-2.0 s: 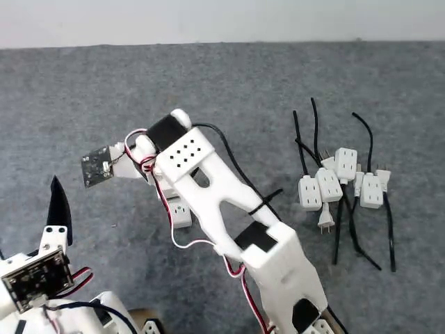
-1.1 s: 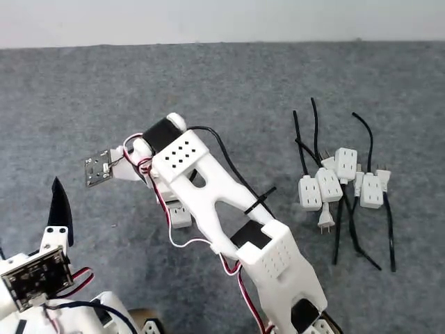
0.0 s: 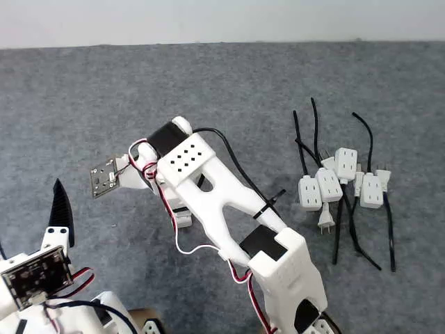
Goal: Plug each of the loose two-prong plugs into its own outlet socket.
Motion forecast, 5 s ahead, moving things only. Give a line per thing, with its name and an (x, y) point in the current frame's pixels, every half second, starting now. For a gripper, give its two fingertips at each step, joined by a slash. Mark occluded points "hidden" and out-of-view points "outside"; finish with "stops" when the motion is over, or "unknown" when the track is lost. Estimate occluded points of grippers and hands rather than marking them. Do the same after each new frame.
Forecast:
white outlet socket with black cord: (179, 210) (180, 211) (181, 212) (181, 212) (181, 212) (181, 212) (179, 213) (179, 214) (170, 207) (163, 203) (163, 203)
left gripper: (0, 223)/(58, 178) (0, 223)/(58, 178) (0, 223)/(58, 178) (0, 210)/(67, 177) (0, 208)/(68, 176) (0, 207)/(69, 177) (0, 203)/(70, 177) (1, 198)/(71, 177) (2, 196)/(73, 177) (20, 196)/(87, 180) (59, 196)/(120, 189)
right gripper: (179, 207)/(178, 194) (179, 206)/(177, 193) (179, 205)/(177, 192) (178, 203)/(177, 190) (178, 206)/(177, 192) (179, 209)/(177, 196) (176, 213)/(175, 199) (175, 214)/(174, 200) (166, 207)/(168, 194) (176, 164)/(189, 131) (204, 113)/(229, 56)

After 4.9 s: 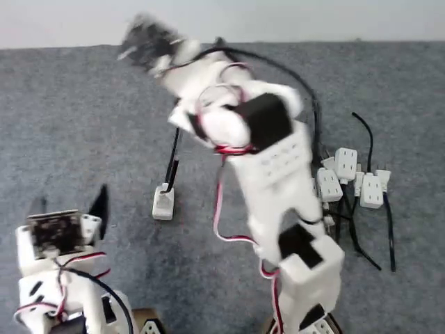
white outlet socket with black cord: (163, 203) (163, 203) (163, 203) (163, 203) (169, 200) (176, 195) (170, 198) (165, 201) (161, 203) hidden hidden
white two-prong plug with black cord: (165, 193) (165, 193) (165, 193) hidden hidden (210, 231) (199, 222) (189, 213) (158, 216) (96, 237) (35, 259)
left gripper: (43, 197)/(105, 184) (125, 191)/(179, 212) (171, 189)/(214, 225) (182, 194)/(230, 235) (194, 206)/(239, 247) (197, 211)/(234, 248) (191, 205)/(224, 236) (186, 199)/(214, 224) (158, 191)/(188, 211) (97, 180)/(137, 196) (36, 169)/(87, 182)
right gripper: (198, 111)/(221, 52) (228, 119)/(262, 70) (238, 125)/(278, 78) (237, 124)/(277, 77) (238, 123)/(278, 76) (240, 123)/(279, 75) (238, 123)/(278, 76) (237, 124)/(277, 76) (237, 125)/(277, 78) (238, 127)/(279, 80) (240, 130)/(281, 83)

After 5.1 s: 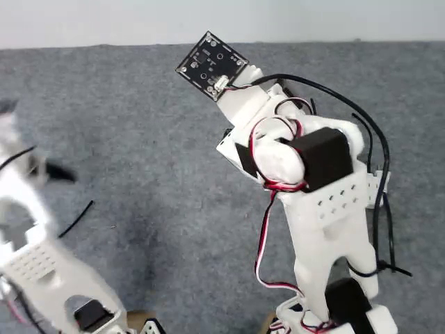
white outlet socket with black cord: hidden hidden hidden (308, 185) (308, 185) (308, 185) (307, 185) (303, 187) (299, 190) (295, 192) (287, 190)
white outlet socket with black cord: (326, 177) (326, 177) (326, 177) (326, 177) (326, 177) (326, 177) (326, 174) (324, 168) (320, 168) stops
left gripper: (24, 167)/(76, 179) (101, 78)/(157, 94) (129, 113)/(183, 140) (144, 165)/(196, 202) (151, 171)/(199, 206) stops
right gripper: (240, 130)/(281, 83) (243, 127)/(287, 85) (252, 149)/(290, 119) (269, 174)/(300, 159) (301, 190)/(329, 185) (297, 194)/(325, 189) (294, 192)/(323, 186) (293, 192)/(320, 188) (289, 194)/(313, 192) (285, 196)/(308, 194) (277, 195)/(300, 192)

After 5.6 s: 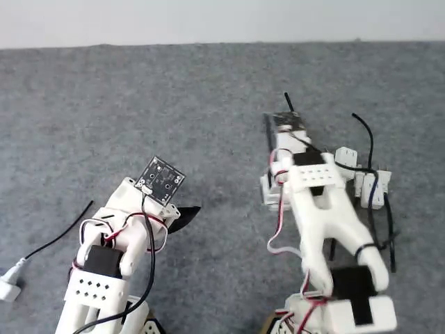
white outlet socket with black cord: (277, 188) (223, 196) (213, 195) stops
white outlet socket with black cord: (319, 168) (319, 168) (319, 168) (319, 168) (319, 168) (319, 168) (319, 168) (319, 168) (319, 168) (311, 168) (299, 168)
white two-prong plug with black cord: hidden (324, 206) (324, 206) (324, 206) (324, 206) (324, 206) (324, 206) (324, 206) (324, 206) (314, 200) (297, 190)
left gripper: (153, 173)/(202, 207) (140, 170)/(193, 200) (127, 165)/(181, 193) (126, 164)/(181, 192) (125, 163)/(180, 191) (126, 163)/(182, 190) (128, 162)/(184, 189) (128, 162)/(185, 189) (128, 162)/(185, 189) (131, 162)/(187, 190) (137, 163)/(191, 192)
right gripper: (268, 193)/(290, 190) (217, 205)/(236, 195) (207, 205)/(227, 195) (220, 194)/(242, 183) (236, 187)/(261, 177) (271, 196)/(294, 191) (305, 205)/(327, 206) (319, 208)/(338, 211) (321, 208)/(333, 209) (313, 198)/(323, 198) (298, 181)/(308, 181)

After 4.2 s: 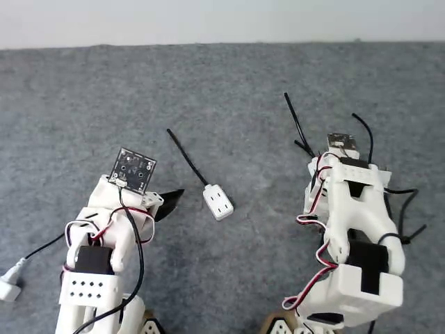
white outlet socket with black cord: (319, 168) (306, 168) (294, 168) (288, 168) (288, 168) hidden (288, 168) stops
white two-prong plug with black cord: (324, 206) (307, 196) (290, 186) (258, 146) (225, 128) (206, 146) stops
left gripper: (128, 162)/(185, 189) (133, 162)/(189, 191) (139, 163)/(193, 193) (146, 159)/(201, 191) (165, 152)/(218, 185) (178, 148)/(226, 184) (172, 150)/(220, 183) (162, 146)/(212, 176) (153, 141)/(204, 169) (152, 141)/(203, 169) (129, 134)/(184, 157)
right gripper: (321, 207)/(332, 209) (307, 191)/(317, 191) (292, 175)/(302, 174) (271, 142)/(280, 139) (252, 105)/(263, 101) (273, 98)/(290, 95) (329, 118)/(353, 114) (305, 134)/(328, 125) (289, 136)/(311, 124) (275, 132)/(292, 115) (268, 125)/(286, 104)

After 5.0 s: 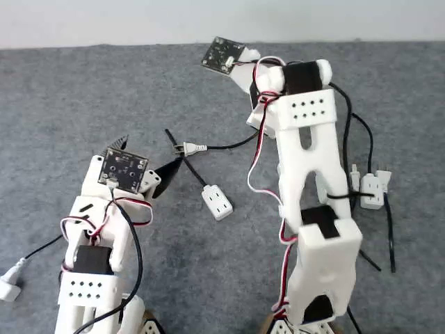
left gripper: (129, 134)/(184, 157) (126, 115)/(182, 137) (140, 112)/(183, 136) (157, 120)/(187, 150) (170, 127)/(191, 165) (180, 136)/(195, 176) (178, 137)/(189, 176) (162, 123)/(169, 161) (156, 118)/(163, 154) (159, 120)/(165, 156) (159, 121)/(165, 158)
right gripper: (268, 125)/(286, 104) (261, 128)/(283, 104) (274, 130)/(295, 106) (284, 133)/(305, 110) (284, 136)/(305, 113) (283, 137)/(305, 114) (283, 137)/(305, 114) (283, 137)/(305, 114) (283, 137)/(305, 114) (283, 136)/(305, 113) (276, 147)/(298, 124)

